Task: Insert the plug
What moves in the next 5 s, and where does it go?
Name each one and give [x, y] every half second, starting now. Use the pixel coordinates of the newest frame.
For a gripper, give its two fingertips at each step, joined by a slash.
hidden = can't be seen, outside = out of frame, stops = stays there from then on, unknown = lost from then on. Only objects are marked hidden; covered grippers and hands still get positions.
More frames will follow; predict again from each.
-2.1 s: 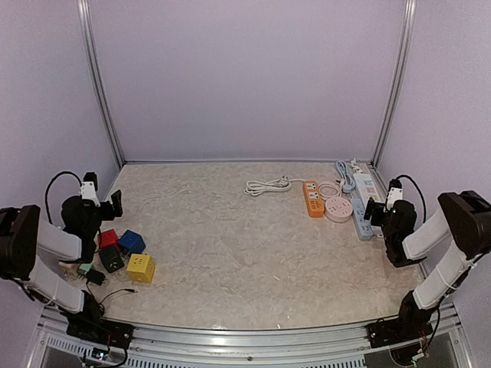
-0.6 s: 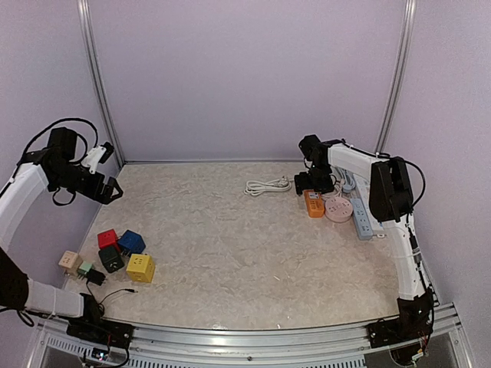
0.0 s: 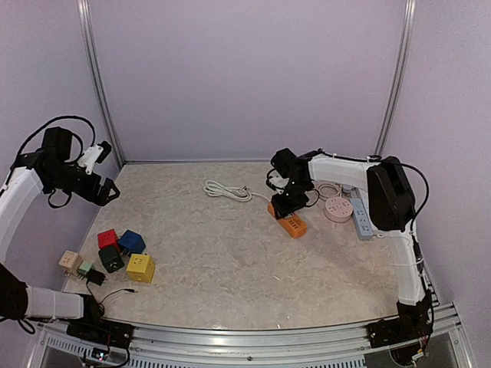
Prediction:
orange power strip: [287, 219] [268, 243] [256, 259] stops
black power adapter: [96, 277] [96, 277] [96, 277] [96, 277] [97, 275] [102, 269] [104, 269] [109, 245] [133, 208] [160, 209] [162, 209]
mint green plug: [85, 268] [85, 268] [85, 268] [85, 268] hidden [84, 272] [85, 276] [90, 252] [113, 208] [138, 204] [139, 208]
robot's left gripper: [96, 182]/[118, 194] [96, 205]/[116, 220] [95, 227]/[111, 248] [70, 254]/[86, 274] [74, 271]/[87, 281] [81, 263]/[93, 270] [87, 268]/[94, 272] [79, 256]/[87, 261] [114, 186]/[120, 198] [143, 197]/[147, 210] [142, 196]/[147, 207]
robot's right gripper: [277, 217]/[287, 212] [242, 265]/[242, 251] [251, 268]/[247, 253] [247, 264]/[244, 232] [222, 243]/[229, 210] [217, 246]/[224, 213] [217, 246]/[224, 213] [214, 237]/[226, 205] [194, 167]/[217, 161] [163, 195]/[178, 189] [159, 210]/[163, 210]

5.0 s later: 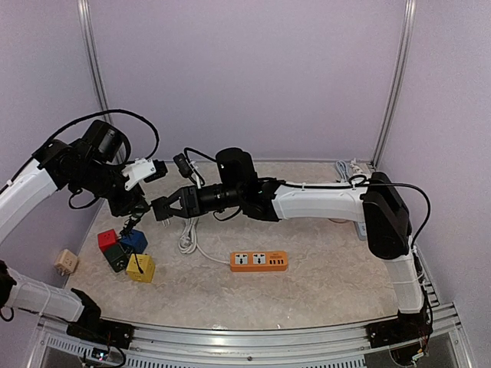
black power adapter: [162, 209] [171, 222] [187, 224] [193, 205] [187, 185] [183, 170] [181, 178] [169, 219] [161, 203] [173, 201] [170, 199]
mint green plug: [139, 207] [151, 221] [164, 231] [166, 234] stops
robot's left gripper: [143, 197]/[147, 208] [152, 211]/[157, 220] [158, 221]/[166, 239] [144, 178]/[148, 204] [154, 170]/[152, 201] [166, 179]/[167, 207] [164, 193]/[164, 195] [151, 194]/[152, 197] [154, 179]/[155, 180] [156, 174]/[157, 176] [156, 173]/[157, 174]
robot's right gripper: [159, 209]/[163, 209] [169, 221]/[173, 223] [187, 228]/[191, 230] [187, 188]/[189, 185] [183, 174]/[184, 168] [181, 178]/[182, 172] [183, 174]/[185, 167] [191, 207]/[202, 175] [174, 215]/[197, 189] [170, 201]/[195, 181] [169, 205]/[185, 192]

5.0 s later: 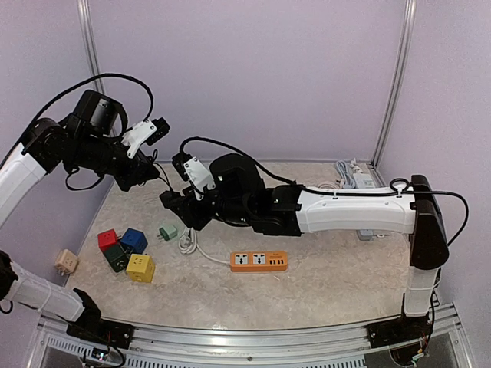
black power adapter: [170, 199] [190, 206] [212, 213] [232, 226] [240, 246] [242, 247] [241, 247] [241, 248] [243, 249] stops
robot's left gripper: [156, 173]/[157, 174] [152, 171]/[160, 183] [119, 197]/[137, 219] [118, 196]/[137, 218] stops
robot's right gripper: [170, 204]/[184, 192] [186, 204]/[190, 200] [225, 224]/[227, 218] [238, 228]/[240, 223] [243, 249]/[243, 243] [244, 249]/[244, 243] [242, 245]/[243, 239] [241, 250]/[241, 243] [244, 249]/[245, 243] [245, 251]/[246, 245] [249, 255]/[250, 248]

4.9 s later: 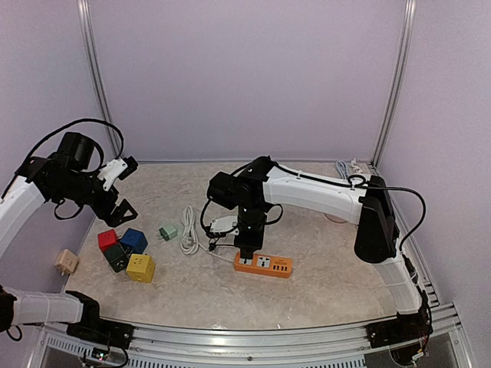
mint green plug: [168, 232] [168, 232] [168, 232] [168, 232] [168, 232] [168, 232] [168, 232] [167, 233] [162, 191] [168, 181] [171, 185]
robot's left gripper: [117, 194]/[136, 216] [116, 195]/[135, 216] [117, 196]/[135, 217] [142, 216]/[158, 234] [157, 226]/[169, 243] [162, 231]/[170, 243] [165, 228]/[172, 241] [167, 230]/[170, 237] [156, 186]/[161, 198] [166, 179]/[170, 194] [167, 182]/[171, 197]
robot's right gripper: [248, 253]/[249, 246] [250, 255]/[252, 249] [245, 266]/[253, 236] [235, 223]/[253, 194] [234, 225]/[253, 198] [234, 229]/[253, 203] [231, 231]/[250, 206] [230, 233]/[249, 207] [245, 182]/[268, 177] [186, 172]/[201, 176] [167, 178]/[175, 181]

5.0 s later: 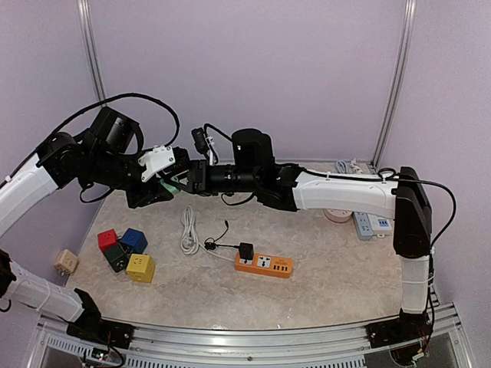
orange power strip: [263, 265] [263, 265] [263, 265] [263, 265] [263, 265] [263, 265] [263, 265] [263, 265] [263, 262] [263, 254] [278, 216]
black power adapter: [246, 251] [246, 251] [246, 251] [246, 251] [246, 251] [246, 251] [246, 251] [246, 251] [247, 247] [248, 239] [269, 197]
mint green plug: [171, 185] [172, 181] [183, 195] [257, 241] [264, 253] [263, 253] [263, 254] [263, 254] [263, 251] [263, 243] [280, 205]
robot's left gripper: [167, 182]/[171, 196] [165, 179]/[169, 194] [156, 169]/[167, 205] [118, 182]/[136, 206] [118, 186]/[136, 207] [118, 186]/[136, 207] [118, 186]/[136, 207] [117, 185]/[136, 206] [116, 185]/[135, 206] stops
robot's right gripper: [166, 178]/[174, 181] [164, 186]/[169, 188] [183, 196]/[188, 194] [260, 246]/[262, 239] [267, 257]/[267, 249] [266, 252]/[267, 245] [269, 254]/[270, 247] [265, 258]/[266, 252] [266, 262]/[267, 255] [264, 254]/[266, 247] [283, 205]/[287, 201]

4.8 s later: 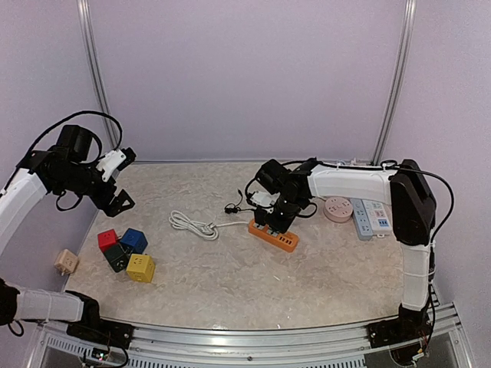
orange power strip: [273, 235] [283, 198] stops
black power adapter: [261, 217] [276, 180] stops
mint green plug: [273, 225] [286, 187] stops
round pink power strip: [338, 209] [338, 209] [338, 209] [338, 209] [338, 209] [338, 209] [338, 209] [338, 209] [338, 209] [338, 212] [329, 234]
robot's right gripper: [275, 228]/[279, 223] [285, 189]/[290, 186] [281, 196]/[293, 189] [276, 193]/[296, 182] [281, 177]/[288, 172] [283, 180]/[285, 178] [285, 180]/[285, 180] [285, 183]/[288, 182] [311, 174]/[331, 170] [321, 198]/[341, 195] [318, 220]/[337, 218]

